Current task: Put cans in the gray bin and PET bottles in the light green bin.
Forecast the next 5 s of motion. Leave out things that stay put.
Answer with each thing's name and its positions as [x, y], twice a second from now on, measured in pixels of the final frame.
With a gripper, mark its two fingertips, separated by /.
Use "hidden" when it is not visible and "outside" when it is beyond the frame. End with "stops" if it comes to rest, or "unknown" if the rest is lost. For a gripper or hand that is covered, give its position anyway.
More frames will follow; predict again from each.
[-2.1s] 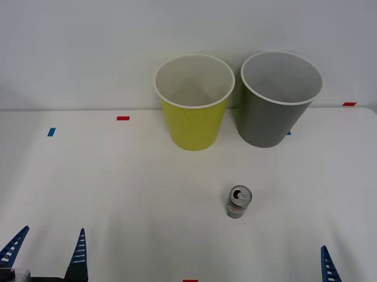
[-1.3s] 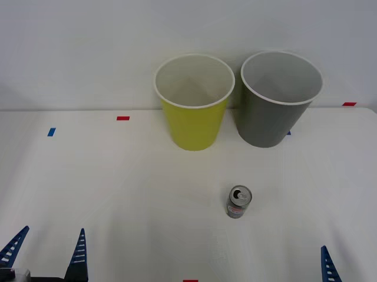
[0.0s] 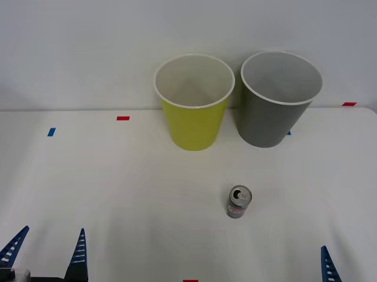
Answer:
opened dark soda can: [239, 202] [239, 202] [239, 202] [239, 202] [239, 202] [239, 202] [239, 202] [239, 202] [239, 201] [241, 201] [247, 192]
robot's right gripper: [327, 249]/outside [327, 249]/outside [320, 260]/[371, 257] [292, 258]/[340, 245] [264, 243]/[306, 229] [243, 222]/[283, 209] [227, 217]/[264, 202] [219, 205]/[255, 191] [217, 195]/[252, 182] [228, 190]/[243, 185] [240, 188]/[244, 187]

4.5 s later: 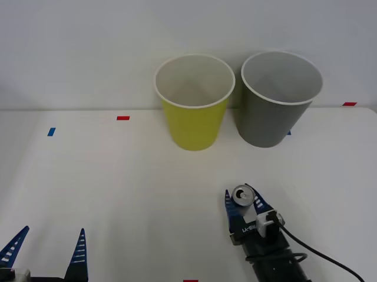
opened dark soda can: [241, 201] [248, 192] [254, 182] [265, 161] [271, 150] [276, 143] [281, 136] [283, 96] [296, 42] [306, 23] [306, 28]
robot's right gripper: [229, 190]/[242, 185] [241, 188]/[244, 187] [247, 169]/[250, 168] [260, 140]/[264, 140] [264, 123]/[269, 122] [271, 128]/[275, 128] [274, 118]/[278, 118] [274, 74]/[279, 74] outside outside [303, 6]/[308, 6]

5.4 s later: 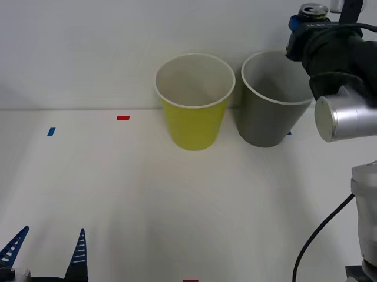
opened dark soda can: [306, 32] [297, 49] [289, 63] hidden hidden hidden hidden hidden hidden hidden hidden
robot's right gripper: [302, 14]/[306, 14] [303, 15]/[307, 15] [282, 16]/[318, 13] [276, 16]/[323, 11] [279, 13]/[327, 10] [294, 26]/[346, 25] [306, 56]/[360, 55] [317, 91]/[373, 88] [339, 142]/outside [357, 203]/outside [334, 238]/outside

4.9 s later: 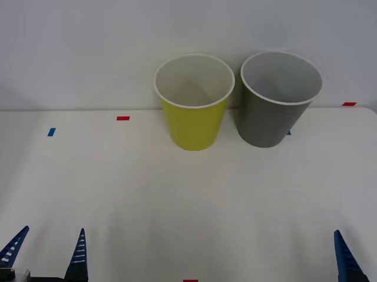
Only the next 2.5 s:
robot's right gripper: [341, 232]/outside [328, 249]/outside [326, 254]/outside stops

